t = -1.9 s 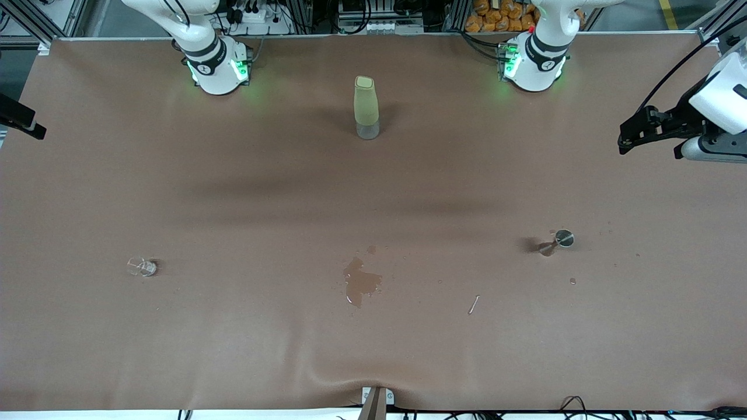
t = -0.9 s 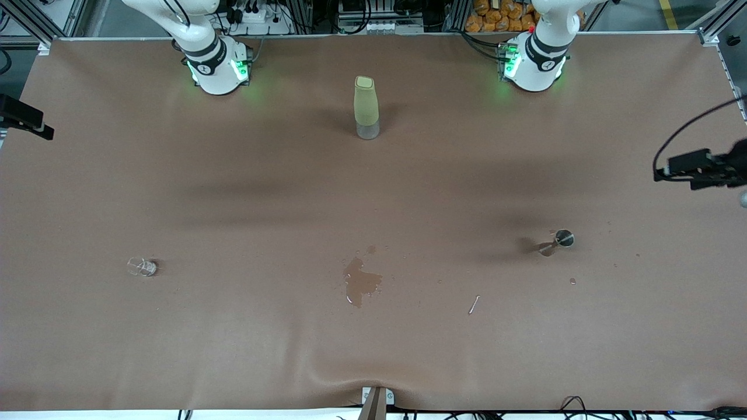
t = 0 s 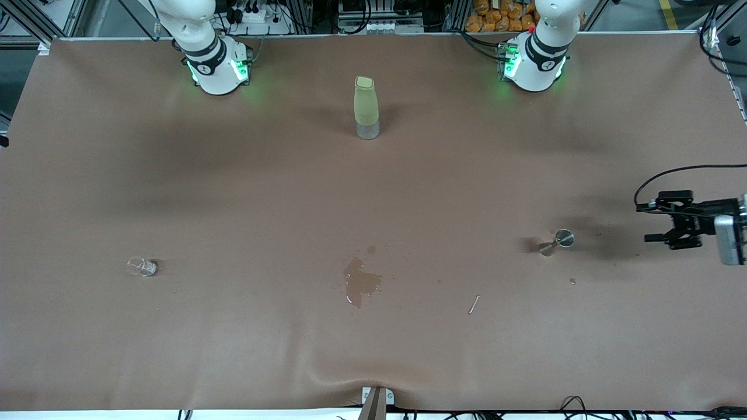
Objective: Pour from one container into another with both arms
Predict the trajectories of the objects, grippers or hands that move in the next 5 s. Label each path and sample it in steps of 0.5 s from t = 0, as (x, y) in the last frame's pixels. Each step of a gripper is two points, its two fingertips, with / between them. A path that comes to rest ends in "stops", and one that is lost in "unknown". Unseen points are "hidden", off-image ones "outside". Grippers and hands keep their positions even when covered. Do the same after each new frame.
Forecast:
steel jigger: (557, 243) (557, 243) (557, 243) (557, 243) (557, 243) (557, 243) (557, 243) (557, 245) (552, 248) (544, 252) (494, 268)
robot's left gripper: (638, 210)/(646, 237) (612, 217)/(616, 249) (589, 225)/(595, 256) (566, 231)/(572, 261) (555, 234)/(560, 264) (546, 239)/(550, 263) (547, 241)/(550, 260) (547, 243)/(550, 258) (547, 247)/(548, 254) (541, 249)/(543, 256) (489, 267)/(490, 275)
robot's right gripper: outside/(7, 144) outside/(8, 158) (27, 213)/(48, 183) (34, 217)/(53, 187) (48, 229)/(67, 198) (70, 241)/(89, 212) (97, 257)/(115, 230) (107, 269)/(127, 242) (117, 280)/(138, 254) (123, 283)/(145, 258) (129, 288)/(151, 263)

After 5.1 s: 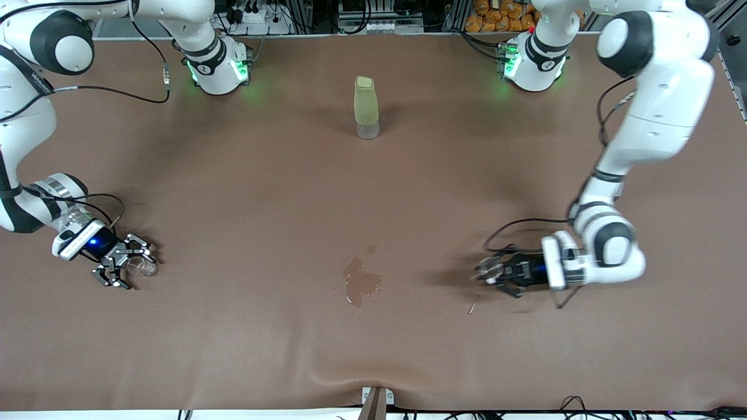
small clear glass beaker: (141, 267) (141, 267) (141, 267) (142, 283) (142, 299) (153, 307) (187, 296) (220, 273) (253, 259) (281, 252) (282, 244)
steel jigger: (486, 271) (411, 281) (354, 273) (335, 265) (317, 256) (305, 250) (307, 251) (313, 256) stops
robot's left gripper: (478, 270)/(479, 278) (401, 283)/(402, 291) (349, 274)/(352, 282) (318, 260)/(320, 268) (306, 253)/(308, 261) (303, 255)/(306, 263) (301, 256)/(303, 265) (309, 263)/(311, 271) stops
robot's right gripper: (130, 288)/(153, 264) (144, 290)/(161, 271) (152, 285)/(157, 280) (151, 297)/(154, 293) (157, 321)/(160, 316) (175, 325)/(178, 320) (222, 306)/(224, 301) (259, 279)/(260, 273) (284, 261)/(284, 256) (313, 255)/(314, 250) (312, 243)/(313, 238)

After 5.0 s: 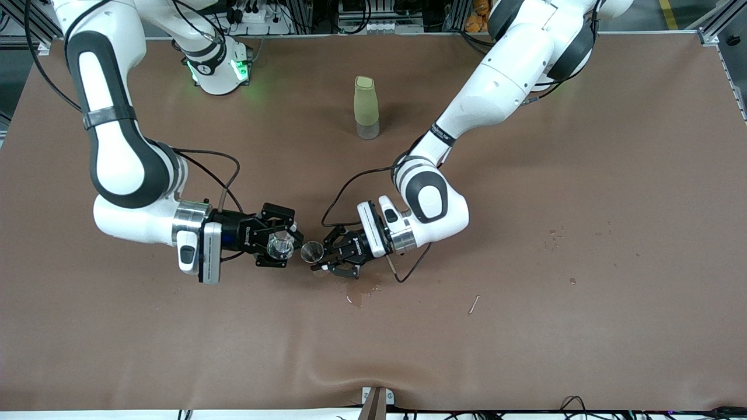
small clear glass beaker: (281, 245) (289, 233) (295, 234) (299, 234) (299, 234) (299, 234) (299, 234) (299, 234) (297, 236) stops
robot's right gripper: (312, 244)/(313, 239) (318, 231)/(319, 227) (324, 233)/(325, 229) stops

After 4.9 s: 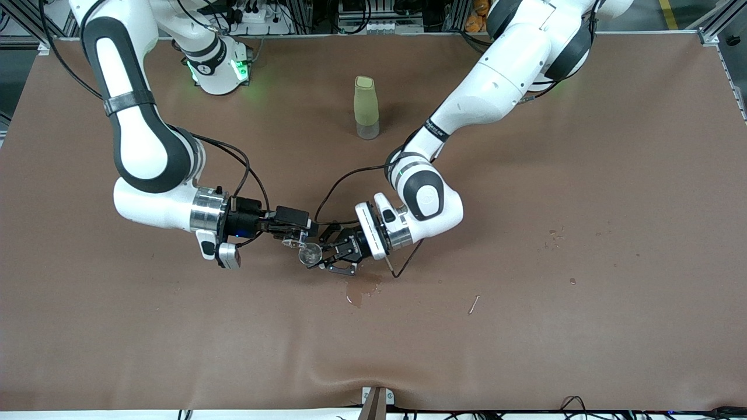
small clear glass beaker: (294, 239) (294, 239) (294, 239) (295, 246) (291, 250) (285, 252) (248, 256) (190, 249) (149, 249) (145, 253) (143, 258)
steel jigger: (312, 255) (312, 255) (312, 255) (313, 258) (330, 268) (352, 280) (419, 290) (512, 279) (565, 257) (570, 251) (571, 247)
robot's left gripper: (304, 259)/(307, 267) (304, 259)/(307, 267) (304, 259)/(307, 267) (304, 259)/(307, 267) (311, 267)/(314, 275) (338, 281)/(341, 290) (408, 290)/(411, 299) (505, 277)/(506, 285) (558, 253)/(559, 261) (567, 244)/(568, 251) (564, 238)/(567, 255)
robot's right gripper: (327, 232)/(328, 230) (327, 232)/(328, 231) (328, 230)/(329, 229) (329, 238)/(330, 237) (326, 240)/(327, 240) (323, 242)/(324, 240) (281, 253)/(281, 249) (219, 246)/(219, 242) (175, 251)/(176, 246) (163, 263)/(164, 259) (153, 272)/(155, 268)

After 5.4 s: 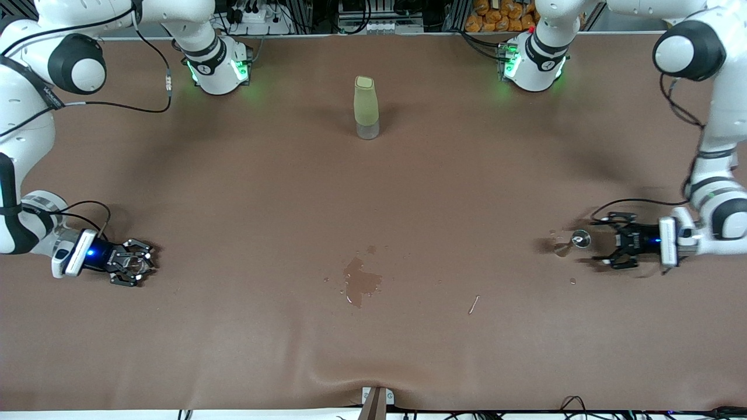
robot's left gripper: (591, 225)/(593, 257) (658, 215)/(666, 246) (649, 207)/(677, 231) (614, 205)/(657, 208) (618, 202)/(662, 196) (636, 184)/(683, 176) (646, 156)/(695, 149) (648, 153)/(695, 144) (647, 145)/(693, 137) (639, 143)/(688, 138) (642, 138)/(691, 134)
robot's right gripper: (155, 273)/(157, 269) (161, 276)/(165, 265) (154, 282)/(164, 252) (146, 281)/(154, 249) (124, 278)/(130, 245) (130, 278)/(135, 244) (122, 266)/(134, 230) (91, 224)/(111, 192) (53, 189)/(86, 164) (21, 177)/(65, 163) (40, 153)/(83, 151)

